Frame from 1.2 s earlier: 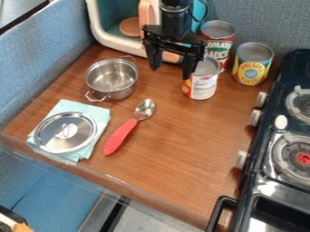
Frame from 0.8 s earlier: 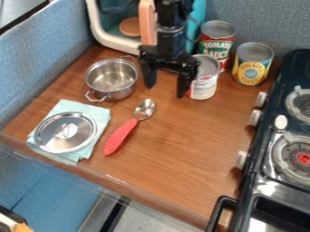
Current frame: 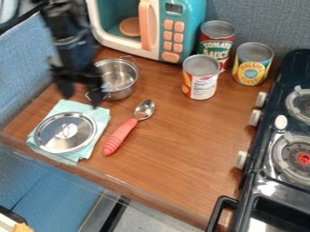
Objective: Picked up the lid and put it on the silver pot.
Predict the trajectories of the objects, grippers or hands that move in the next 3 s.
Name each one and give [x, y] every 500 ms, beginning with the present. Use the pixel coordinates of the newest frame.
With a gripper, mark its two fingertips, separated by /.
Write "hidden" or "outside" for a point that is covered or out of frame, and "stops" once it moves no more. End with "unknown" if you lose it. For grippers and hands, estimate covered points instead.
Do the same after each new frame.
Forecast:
silver pot lid: [65, 132] [65, 132] [65, 132] [65, 132] [71, 112] [87, 85] [106, 70]
black robot gripper: [68, 98]/[96, 107] [49, 112]/[77, 122] [56, 129]/[80, 137] [62, 132]/[71, 135] [68, 109]/[74, 112] [84, 82]/[90, 84] [103, 67]/[109, 70]

